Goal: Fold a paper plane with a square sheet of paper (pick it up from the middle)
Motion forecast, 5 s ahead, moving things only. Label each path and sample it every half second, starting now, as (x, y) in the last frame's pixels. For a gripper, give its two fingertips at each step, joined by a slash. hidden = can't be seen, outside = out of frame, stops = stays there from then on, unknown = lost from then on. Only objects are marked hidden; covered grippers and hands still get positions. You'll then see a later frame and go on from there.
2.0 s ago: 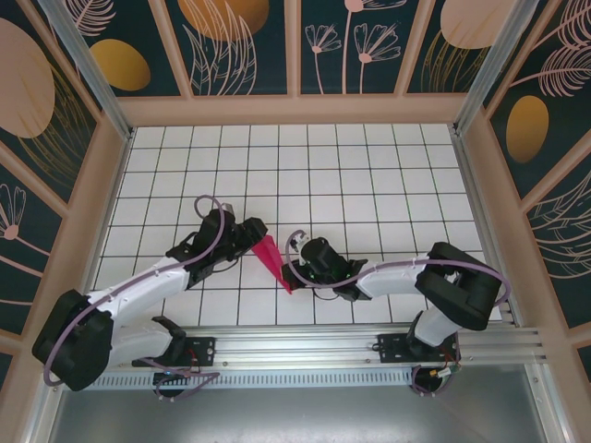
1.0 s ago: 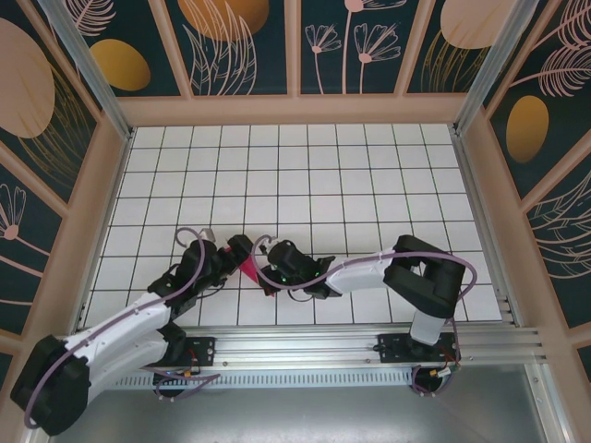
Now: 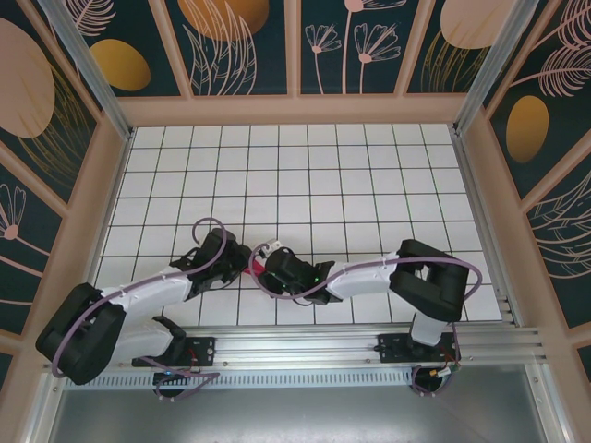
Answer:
red folded paper: (252, 264) (261, 263) (263, 263) (263, 263) (264, 260) (267, 258) (274, 260) (280, 260) (279, 255) stops
robot's left gripper: (245, 262)/(251, 256) (258, 254)/(261, 252) (262, 253)/(264, 251) (262, 253)/(264, 252) (255, 251)/(264, 245) (236, 239)/(248, 230) (232, 249)/(245, 239) (236, 251)/(250, 240) (243, 250)/(256, 239) (262, 246)/(271, 238) (276, 250)/(285, 243)
robot's right gripper: (262, 277)/(267, 274) (268, 287)/(278, 275) (272, 284)/(277, 277) (275, 281)/(277, 278) (276, 277)/(277, 276) (270, 269)/(271, 269) (272, 275)/(273, 274) (296, 280)/(297, 279) (286, 271)/(286, 271) stops

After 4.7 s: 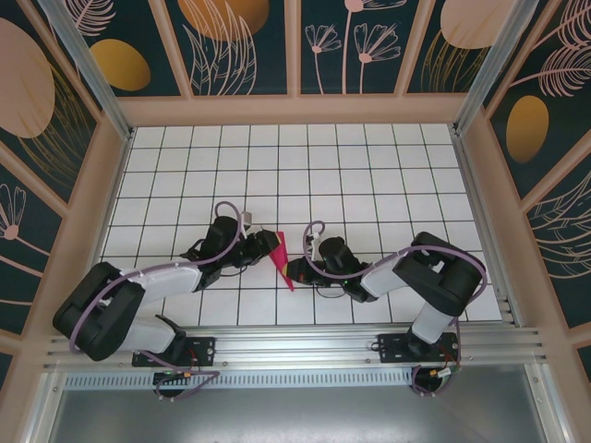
red folded paper: (280, 255) (283, 251) (287, 247) (293, 244) (292, 245) (298, 244) (287, 245) (280, 246) stops
robot's left gripper: (271, 248)/(280, 241) (277, 247)/(286, 241) (278, 247)/(287, 240) (283, 242)/(289, 238) (286, 241)/(293, 236) (291, 236)/(293, 236) (277, 240)/(278, 240) (272, 241)/(273, 241) stops
robot's right gripper: (284, 269)/(285, 269) (284, 267)/(287, 268) (276, 270)/(286, 269) (288, 270)/(304, 267) (302, 264)/(320, 261) (300, 266)/(318, 263) (292, 270)/(307, 264) (277, 280)/(289, 267) (276, 270)/(285, 261) (279, 267)/(284, 262) (280, 265)/(281, 263)

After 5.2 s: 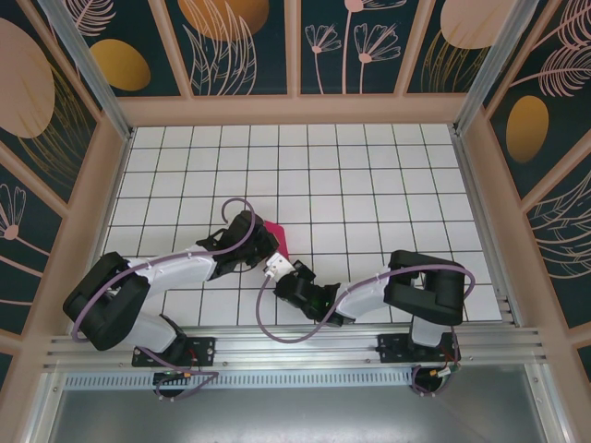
red folded paper: (278, 246) (279, 247) (279, 248) (279, 248) (279, 249) (282, 250) (283, 254) (290, 257) (292, 258) (295, 254) (296, 250)
robot's left gripper: (273, 244)/(275, 243) (271, 244)/(274, 242) (271, 244)/(274, 242) (271, 245)/(274, 243) (268, 247)/(274, 243) (250, 232)/(265, 222) (253, 240)/(267, 230) (270, 244)/(281, 236) (281, 250)/(293, 242) (282, 248)/(293, 240) (286, 245)/(295, 238)
robot's right gripper: (280, 264)/(281, 264) (279, 265)/(284, 260) (277, 261)/(281, 258) (279, 262)/(283, 258) (281, 261)/(282, 261) (285, 258)/(286, 258) (289, 260)/(289, 260) (294, 264)/(294, 265) (293, 265)/(294, 265) (291, 264)/(299, 266) (295, 262)/(305, 260)

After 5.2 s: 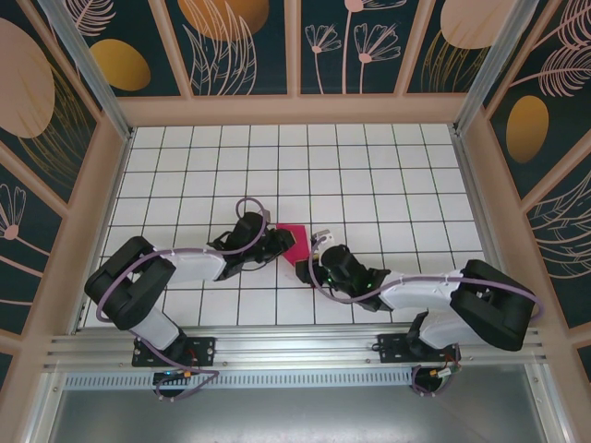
red folded paper: (296, 248) (296, 247) (296, 248) (292, 250) (283, 255) (279, 256) stops
robot's left gripper: (288, 244)/(294, 240) (289, 243)/(293, 239) (289, 243)/(293, 240) (285, 243)/(292, 238) (260, 236)/(273, 227) (254, 246)/(266, 237) (258, 247)/(268, 239) (263, 246)/(273, 238) (275, 252)/(285, 245) (276, 250)/(286, 243) (271, 242)/(282, 235)
robot's right gripper: (298, 263)/(309, 259) (299, 278)/(309, 269) (305, 271)/(310, 268) (303, 269)/(304, 269) (293, 271)/(294, 271) (286, 276)/(287, 276) (285, 275)/(285, 275) stops

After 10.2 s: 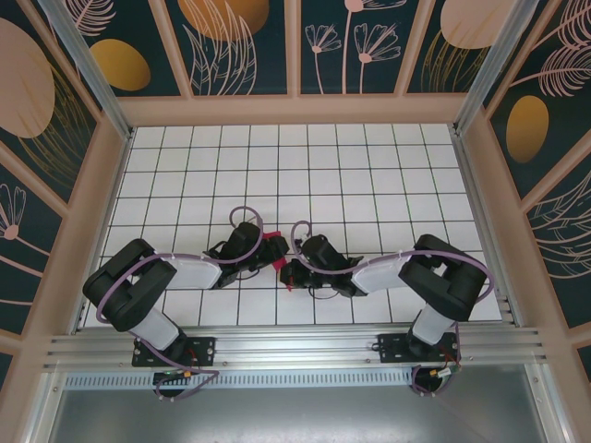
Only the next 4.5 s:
robot's left gripper: (275, 251)/(286, 246) (275, 252)/(286, 246) (276, 251)/(287, 245) (276, 251)/(288, 245) (277, 251)/(288, 245) (276, 233)/(289, 227) (276, 248)/(286, 244) (281, 250)/(290, 247) stops
robot's right gripper: (280, 276)/(281, 276) (289, 281)/(289, 281) (291, 284)/(291, 284) (279, 270)/(279, 270) (285, 273)/(286, 273) stops

